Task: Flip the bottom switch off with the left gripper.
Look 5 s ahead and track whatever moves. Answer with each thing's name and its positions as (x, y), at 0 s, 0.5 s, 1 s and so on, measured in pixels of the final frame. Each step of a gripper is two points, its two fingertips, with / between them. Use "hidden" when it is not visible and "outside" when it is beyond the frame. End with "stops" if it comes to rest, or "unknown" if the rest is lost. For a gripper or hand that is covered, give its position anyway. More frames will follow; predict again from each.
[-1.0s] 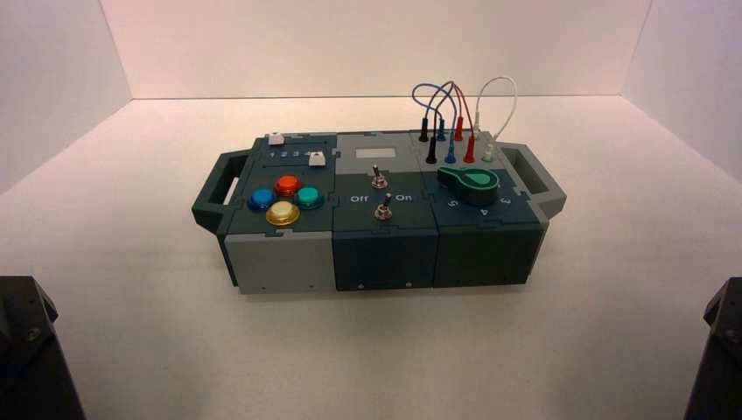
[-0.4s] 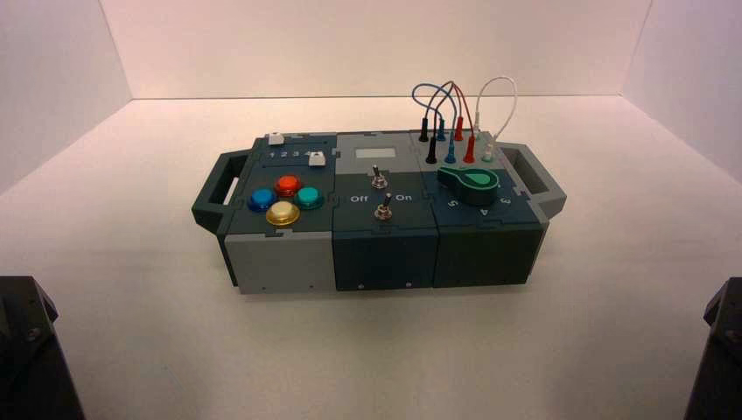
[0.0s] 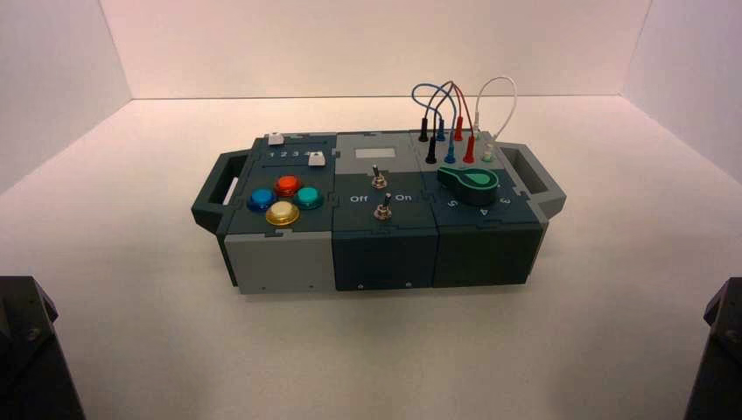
robot's left gripper: outside outside (233, 10)/(234, 11) (242, 85)/(243, 85) (288, 109)/(289, 109) (306, 114)/(306, 114) (337, 123)/(337, 123) (408, 157)/(409, 157) (421, 168)/(421, 168) (420, 195)/(421, 195) (424, 207)/(425, 207)
robot's right gripper: outside outside (602, 14)/(603, 14) (580, 63)/(581, 63) (553, 126)/(554, 126) (521, 161)/(522, 161) (509, 164)/(509, 164) stops

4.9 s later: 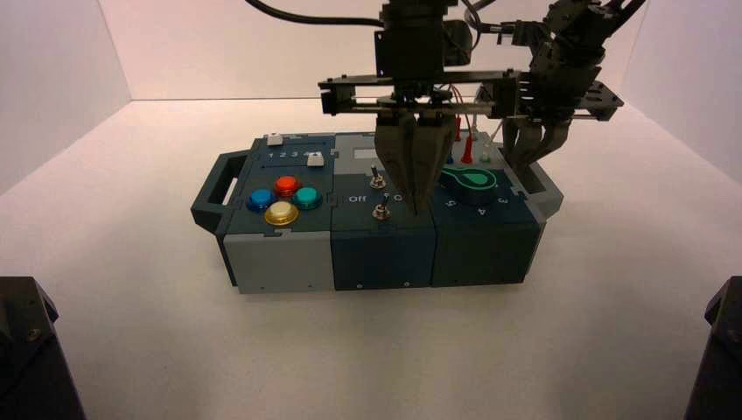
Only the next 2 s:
robot's left gripper: (424, 206)/(425, 206) (418, 194)/(418, 194) (415, 200)/(416, 200) (402, 203)/(402, 203) (394, 201)/(394, 201)

